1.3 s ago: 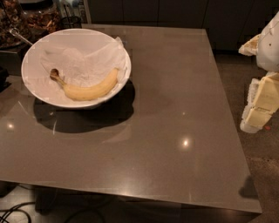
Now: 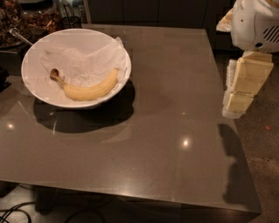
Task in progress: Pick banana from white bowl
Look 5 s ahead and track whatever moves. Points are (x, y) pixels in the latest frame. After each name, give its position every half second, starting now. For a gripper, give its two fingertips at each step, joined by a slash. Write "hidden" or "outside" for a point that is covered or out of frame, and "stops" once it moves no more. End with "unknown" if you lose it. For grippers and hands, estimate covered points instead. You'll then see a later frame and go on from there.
robot gripper: (231, 116)/(229, 103) (196, 101)/(195, 88) (172, 93)/(170, 81) (153, 85)/(150, 73) (118, 67)/(115, 56) (101, 65)/(98, 54) (92, 68)/(91, 56) (88, 72)/(88, 60) (87, 80)/(86, 65) (88, 88)/(88, 72) (90, 93)/(89, 76)

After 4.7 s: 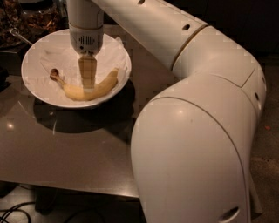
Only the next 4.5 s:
yellow banana: (88, 88) (88, 88) (88, 88) (88, 88) (88, 88) (89, 87) (91, 85) (94, 82) (96, 76) (93, 73)
robot gripper: (89, 91)/(88, 74) (90, 94)/(90, 77) (92, 97)/(91, 80) (93, 98)/(92, 82) (93, 97)/(92, 84) (94, 96)/(93, 85) (96, 95)/(95, 84) (100, 92)/(99, 81) (105, 86)/(104, 76) (105, 86)/(103, 74)

